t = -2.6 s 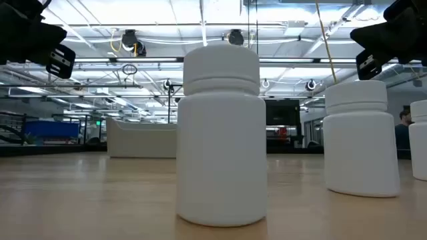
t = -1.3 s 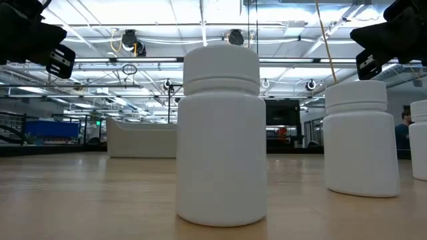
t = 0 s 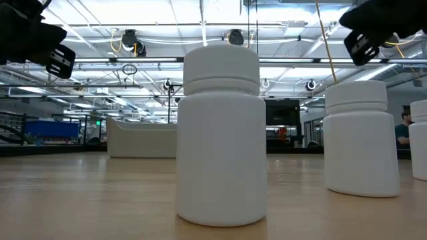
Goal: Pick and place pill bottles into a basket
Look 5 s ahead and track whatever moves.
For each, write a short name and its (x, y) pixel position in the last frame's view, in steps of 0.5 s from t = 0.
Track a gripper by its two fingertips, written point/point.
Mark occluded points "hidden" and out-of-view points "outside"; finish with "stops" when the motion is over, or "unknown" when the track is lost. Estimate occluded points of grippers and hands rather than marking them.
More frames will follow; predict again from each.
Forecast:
white pill bottle: (426, 141) (426, 141) (426, 141) (426, 141) (423, 140) (400, 132) (310, 104) (220, 77) (176, 87) (170, 120) (171, 135)
robot's right gripper: (338, 21)/(336, 22) (384, 25)/(347, 60) outside/(378, 97) outside/(394, 127) outside/(401, 129) (393, 117)/(372, 120) (277, 74)/(272, 81) (203, 51)/(204, 55) (170, 73)/(173, 76) (167, 113)/(171, 115) (169, 126)/(173, 127)

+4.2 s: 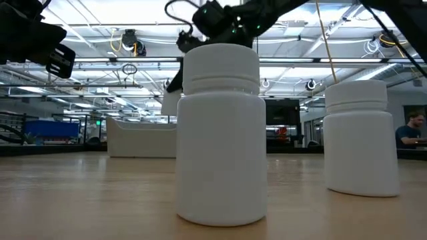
white pill bottle: (171, 102) (169, 131) (171, 137) (171, 137) hidden hidden hidden hidden hidden hidden hidden
robot's right gripper: (168, 92)/(172, 94) (167, 121)/(171, 123) (169, 126)/(173, 127) (169, 126)/(174, 127) (171, 126)/(176, 125) (170, 109)/(174, 108) (202, 63)/(198, 68) (297, 42)/(277, 52) outside/(394, 31) outside outside

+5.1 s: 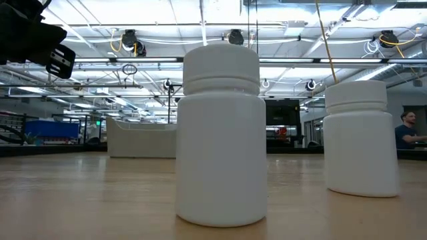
white pill bottle: hidden hidden hidden hidden (303, 73) (240, 65) (185, 66) (157, 79) (156, 105) (162, 125) (167, 137)
robot's right gripper: outside outside outside outside (355, 63)/(337, 65) (231, 52)/(229, 53) (185, 52)/(187, 53) (155, 70)/(158, 71) (151, 98)/(154, 98) (166, 116)/(168, 117) (170, 133)/(171, 132)

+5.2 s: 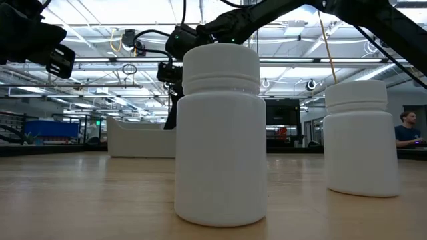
robot's left gripper: (63, 33)/(61, 32) (63, 33)/(61, 32) (63, 33)/(61, 32) (63, 33)/(61, 32) (63, 33)/(61, 32) (63, 33)/(61, 32) (64, 31)/(61, 29) outside (124, 19)/(123, 17) (211, 20)/(211, 17) (222, 62)/(227, 41)
robot's right gripper: (169, 133)/(170, 132) (167, 121)/(169, 119) (176, 89)/(177, 91) (235, 43)/(228, 55) (318, 23)/(317, 24) (348, 36)/(348, 36) (355, 89)/(354, 89) stops

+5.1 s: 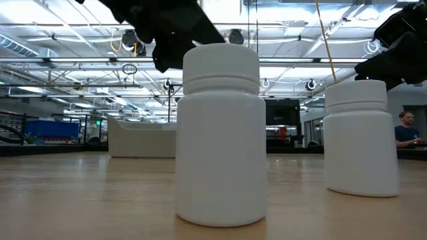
white pill bottle: hidden hidden hidden hidden hidden hidden (189, 83) (171, 73) (146, 85) (144, 117) (147, 128)
robot's left gripper: (217, 69)/(222, 44) (216, 107)/(223, 86) (220, 119)/(229, 100) (222, 125)/(229, 113) (226, 123)/(232, 114) (215, 106)/(220, 99) (192, 75)/(197, 71) (174, 64)/(179, 60) (147, 77)/(153, 73) (144, 108)/(150, 105) (147, 127)/(155, 126)

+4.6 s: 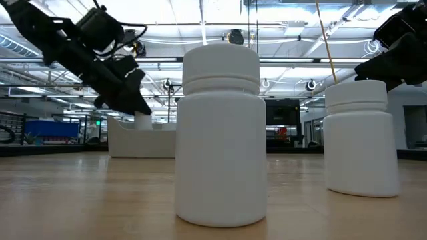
white pill bottle: (143, 123) (148, 129) (153, 135) stops
robot's left gripper: (144, 114)/(151, 111) (147, 128)/(155, 127) (154, 124)/(162, 121) (157, 123)/(161, 121) (157, 120)/(163, 118) (165, 99)/(171, 91) (168, 74)/(168, 57) (145, 76)/(142, 64) (122, 74)/(116, 63) (114, 70)/(105, 57) (114, 70)/(105, 55)
robot's right gripper: (354, 90)/(354, 90) (354, 90)/(354, 90) (354, 90)/(354, 90) (354, 90)/(354, 90) (354, 90)/(354, 90) (354, 90)/(354, 90) (354, 90)/(354, 90) (354, 90)/(354, 90) (349, 52)/(349, 53) (369, 29)/(359, 39) outside/(330, 42)

